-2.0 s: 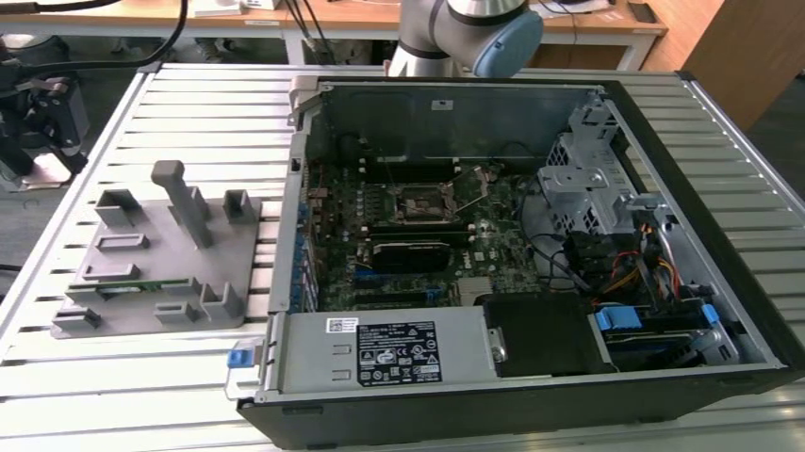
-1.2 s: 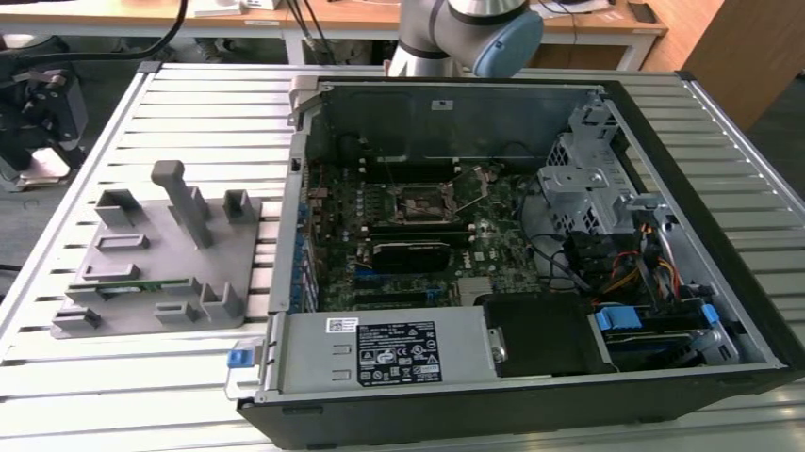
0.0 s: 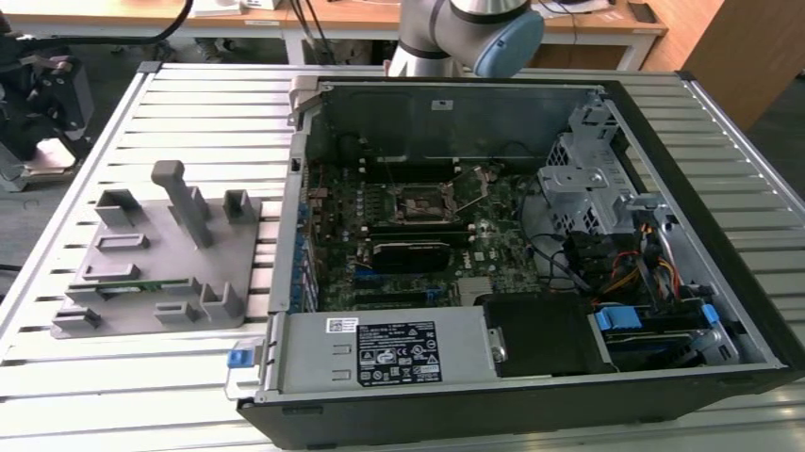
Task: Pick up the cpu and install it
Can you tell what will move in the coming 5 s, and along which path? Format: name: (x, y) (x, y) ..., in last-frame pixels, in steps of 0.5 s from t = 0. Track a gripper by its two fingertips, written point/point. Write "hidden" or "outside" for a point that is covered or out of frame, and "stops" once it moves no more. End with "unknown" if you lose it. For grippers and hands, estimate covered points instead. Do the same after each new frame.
square silver CPU: (48, 157) (42, 148) (45, 145) (53, 144) (63, 144) (74, 144) (85, 144) (96, 143) (106, 143) (114, 143) (122, 143)
gripper: (89, 163)/(43, 163) (83, 153)/(36, 154) (85, 150)/(38, 151) (94, 150)/(46, 151) (102, 150)/(55, 151) (113, 150)/(66, 151) (124, 150)/(77, 151) (135, 149)/(88, 150) (143, 149)/(97, 150) (151, 149)/(105, 150) (158, 149)/(112, 149)

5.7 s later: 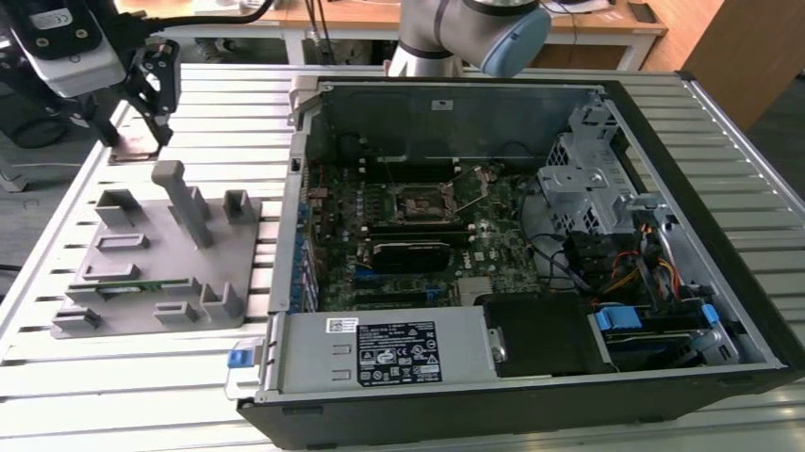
square silver CPU: (133, 143) (141, 143) (148, 143) (156, 142) (164, 142) (171, 142) (178, 141) (185, 140) (192, 140) (199, 140) (207, 139)
gripper: (168, 148)/(123, 149) (175, 148)/(130, 149) (183, 148)/(137, 148) (189, 147)/(144, 148) (196, 147)/(151, 148) (203, 147)/(159, 148) (210, 147)/(165, 147) (217, 146)/(172, 147) (224, 146)/(179, 147) (231, 146)/(187, 147) (237, 146)/(194, 146)

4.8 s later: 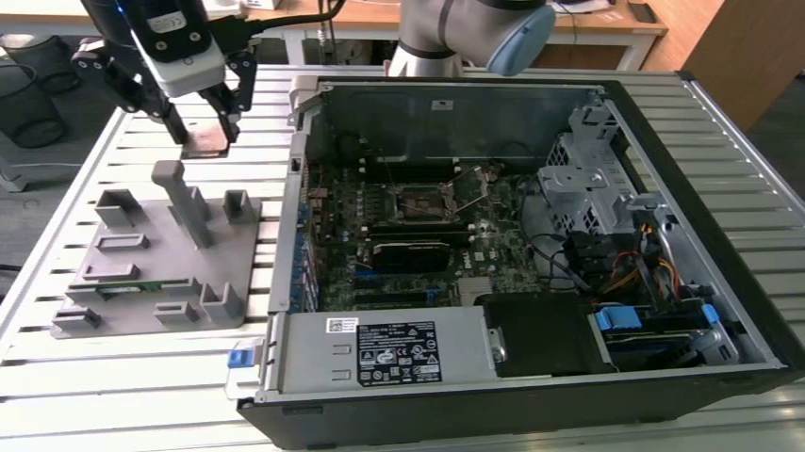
square silver CPU: (204, 139) (212, 139) (220, 139) (228, 139) (234, 139) (242, 138) (250, 138) (257, 138) (265, 138) (272, 138) (279, 138)
gripper: (235, 146)/(191, 146) (242, 145)/(198, 146) (249, 145)/(205, 146) (256, 145)/(213, 146) (263, 145)/(220, 146) (270, 145)/(227, 145) (277, 144)/(235, 145) (285, 144)/(242, 145) (292, 144)/(249, 145) (299, 144)/(256, 145) (305, 144)/(263, 145)

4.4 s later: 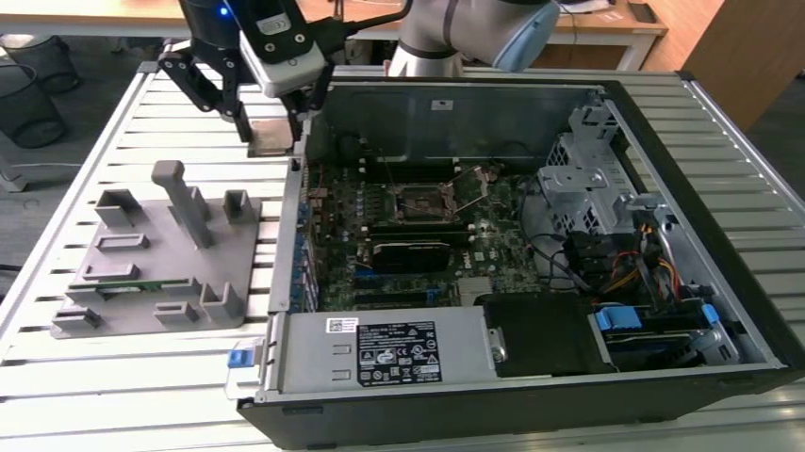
square silver CPU: (270, 138) (277, 138) (284, 138) (290, 137) (293, 137) (297, 137) (305, 137) (311, 137) (316, 136) (321, 136) (327, 136)
gripper: (297, 144)/(255, 145) (304, 144)/(262, 145) (310, 144)/(268, 145) (316, 144)/(274, 145) (319, 144)/(277, 145) (322, 144)/(280, 144) (330, 143)/(288, 144) (336, 142)/(295, 143) (341, 142)/(300, 143) (344, 141)/(303, 142) (350, 141)/(309, 141)

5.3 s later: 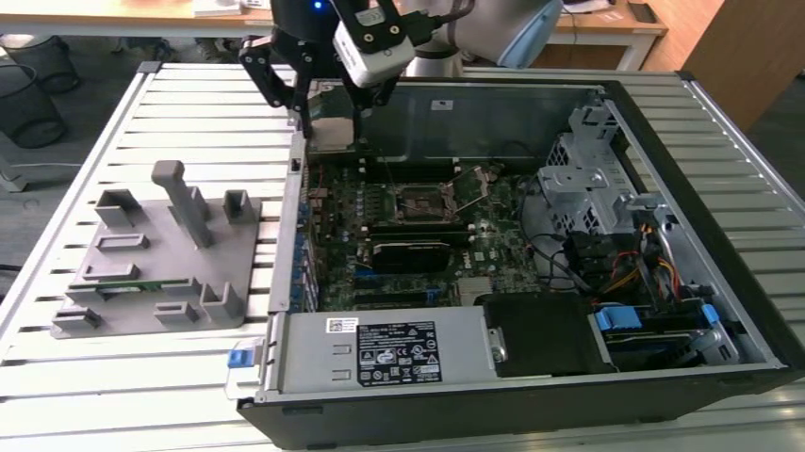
square silver CPU: (332, 136) (338, 135) (342, 134) (346, 134) (355, 134) (364, 134) (374, 134) (384, 134) (392, 134) (400, 134) (407, 134)
gripper: (355, 141)/(314, 141) (362, 141)/(321, 141) (365, 141)/(324, 141) (369, 141)/(328, 141) (374, 140)/(334, 141) (383, 140)/(342, 141) (393, 140)/(353, 141) (404, 140)/(364, 141) (412, 140)/(373, 141) (420, 140)/(381, 141) (426, 140)/(387, 141)

